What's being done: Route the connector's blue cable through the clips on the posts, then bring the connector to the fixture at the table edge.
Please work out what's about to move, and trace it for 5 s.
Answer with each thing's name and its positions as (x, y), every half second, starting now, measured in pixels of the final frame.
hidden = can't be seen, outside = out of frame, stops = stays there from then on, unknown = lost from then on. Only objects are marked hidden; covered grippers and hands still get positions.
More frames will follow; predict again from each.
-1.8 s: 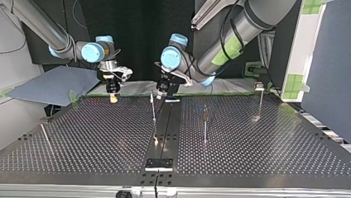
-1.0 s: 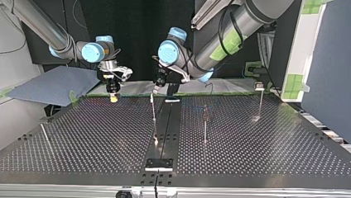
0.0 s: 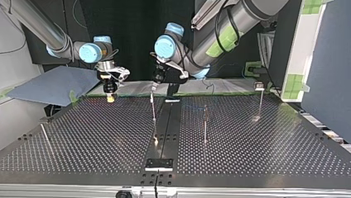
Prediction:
small dark connector: (114, 99) (113, 99) (113, 99) (113, 99) (113, 98) (114, 98) (109, 100) (98, 106) (84, 113) (61, 117) (56, 113)
thin blue cable: (182, 103) (182, 103) (182, 103) (182, 103) (182, 103) (182, 103) (180, 103) (175, 102) (168, 99) (157, 96) (154, 95)
robot's left gripper: (156, 86) (157, 85) (164, 85) (165, 79) (173, 72) (182, 66) (189, 54) (197, 43) stops
robot's right gripper: (112, 98) (112, 98) (112, 97) (112, 97) (112, 97) (112, 97) (109, 98) (97, 105) (83, 113) (59, 115) (50, 110)

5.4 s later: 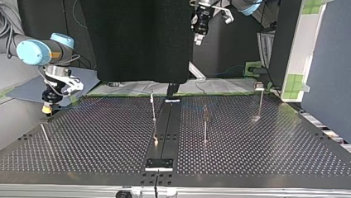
small dark connector: (52, 110) (50, 112) (50, 114) (50, 115) (50, 115) (49, 115) (47, 115) (46, 116) stops
robot's right gripper: (50, 108) (48, 110) (49, 113) (48, 114) (48, 113) (44, 113) (44, 114) (44, 113) (44, 115) stops

